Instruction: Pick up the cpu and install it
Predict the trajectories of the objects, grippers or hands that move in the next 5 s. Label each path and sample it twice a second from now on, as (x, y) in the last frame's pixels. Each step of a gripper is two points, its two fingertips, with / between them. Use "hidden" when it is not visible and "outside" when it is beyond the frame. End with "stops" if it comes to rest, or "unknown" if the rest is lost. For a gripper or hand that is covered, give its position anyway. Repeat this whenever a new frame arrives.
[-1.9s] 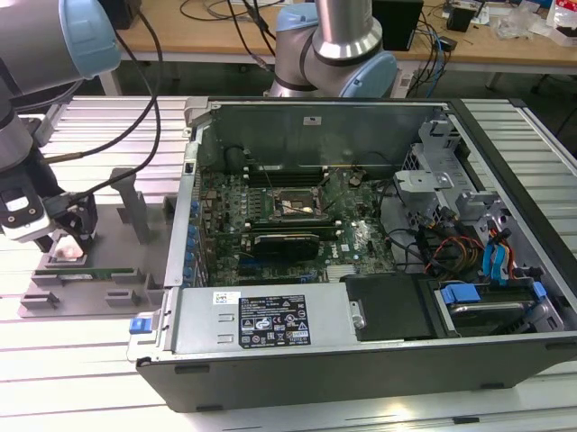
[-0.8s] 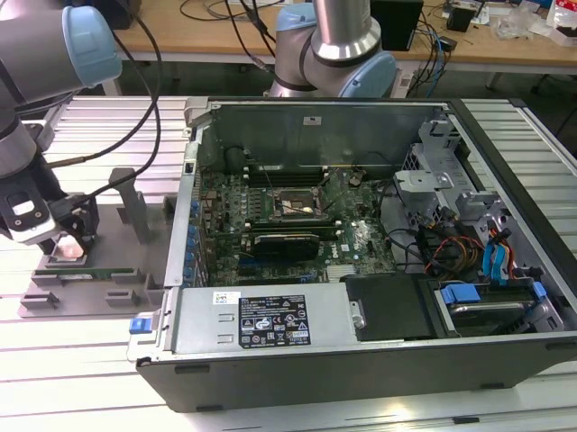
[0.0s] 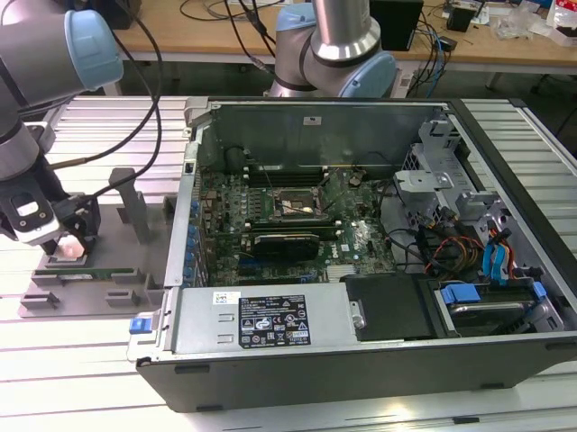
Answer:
silver square CPU: (68, 254) (68, 254) (68, 254) (68, 254) (68, 254) (68, 253) (68, 251) (66, 248) (64, 245) (63, 242) (61, 241)

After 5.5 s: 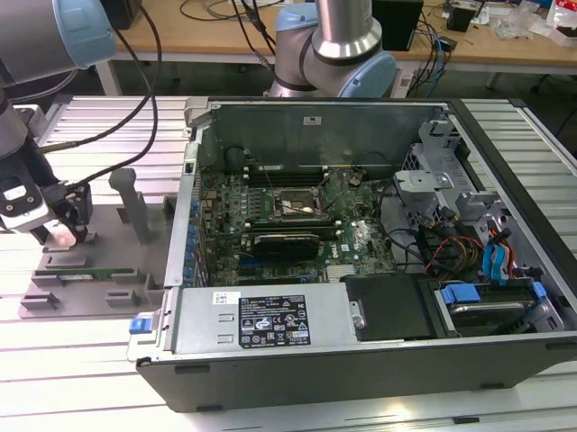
silver square CPU: (59, 239) (58, 237) (57, 235) (56, 234) (55, 232) (53, 230) (52, 228) (50, 225) (47, 222) (45, 219) (44, 216)
gripper: (83, 238)/(52, 240) (82, 236)/(51, 239) (81, 235)/(50, 237) (81, 234)/(49, 236) (80, 232)/(48, 235) (78, 229)/(46, 232) (77, 228)/(45, 230) (76, 225)/(43, 227) (73, 221)/(40, 224) (71, 218)/(38, 220) (70, 216)/(36, 218)

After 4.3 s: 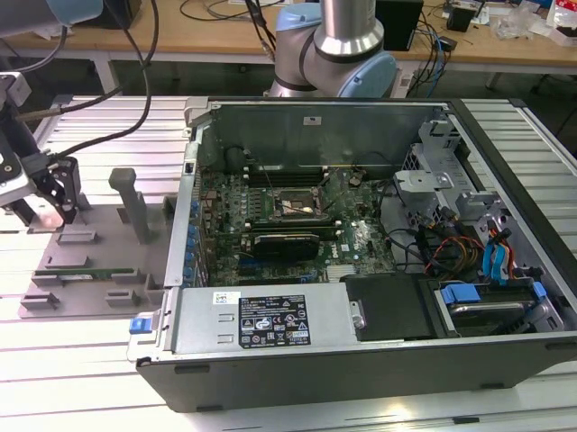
silver square CPU: (46, 220) (44, 217) (43, 215) (41, 213) (40, 212) (37, 207) (33, 202) (29, 195) (24, 189) (20, 183) (16, 176)
gripper: (72, 219)/(38, 221) (71, 217)/(37, 219) (69, 215)/(35, 217) (68, 212)/(34, 215) (67, 211)/(32, 213) (64, 206)/(29, 209) (62, 204)/(27, 206) (59, 198)/(23, 200) (55, 192)/(18, 194) (51, 185)/(14, 187) (47, 179)/(9, 181)

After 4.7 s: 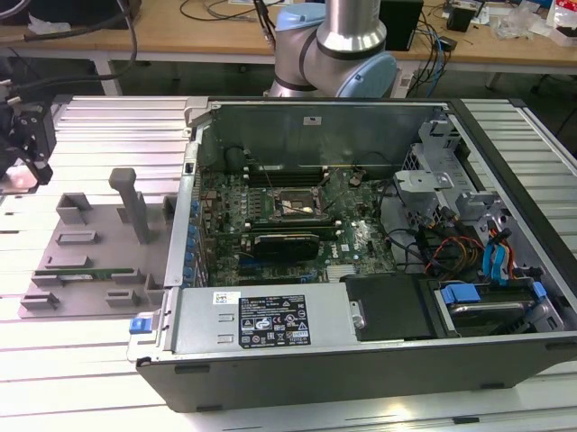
silver square CPU: (18, 180) (14, 174) (10, 168) (6, 162) (3, 154) (0, 147) (3, 144) (5, 140) (8, 137) (10, 134) (23, 133)
gripper: (49, 182)/(11, 184) (46, 176)/(7, 179) (42, 170)/(3, 172) (38, 164)/outside (34, 158)/outside (30, 150)/outside (23, 140)/outside (21, 136)/outside (29, 136)/outside (43, 136)/(0, 138) (54, 136)/(11, 138)

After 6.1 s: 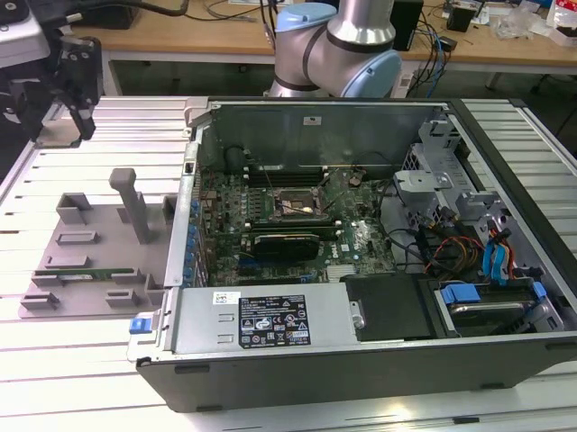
silver square CPU: (58, 134) (72, 134) (87, 134) (101, 134) (119, 133) (134, 133) (148, 133) (166, 133) (197, 132) (208, 133) (215, 134)
gripper: (88, 136)/(46, 138) (106, 136)/(65, 138) (118, 136)/(77, 138) (132, 136)/(91, 138) (146, 136)/(105, 138) (163, 136)/(123, 138) (176, 136)/(136, 138) (188, 136)/(148, 138) (224, 136)/(185, 138) (232, 136)/(193, 138) (237, 136)/(198, 138)

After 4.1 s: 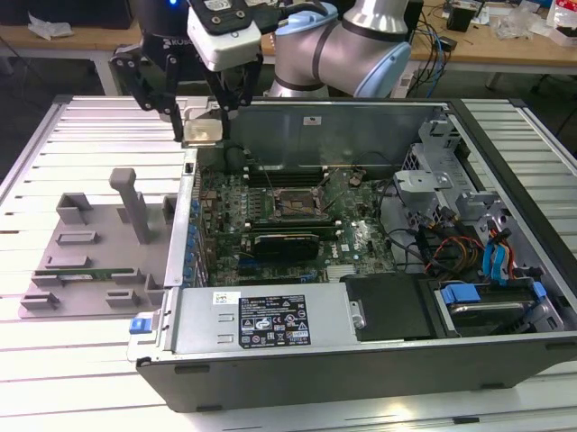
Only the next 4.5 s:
silver square CPU: (203, 132) (209, 133) (217, 135) (226, 139) (235, 144) (247, 143) (258, 143) (268, 146) (276, 149) (285, 152)
gripper: (227, 136)/(188, 138) (233, 136)/(194, 138) (237, 136)/(199, 138) (248, 139)/(210, 141) (256, 146)/(219, 148) (266, 146)/(230, 147) (278, 146)/(242, 147) (284, 148)/(249, 149) (295, 151)/(260, 153) (302, 154)/(268, 155)

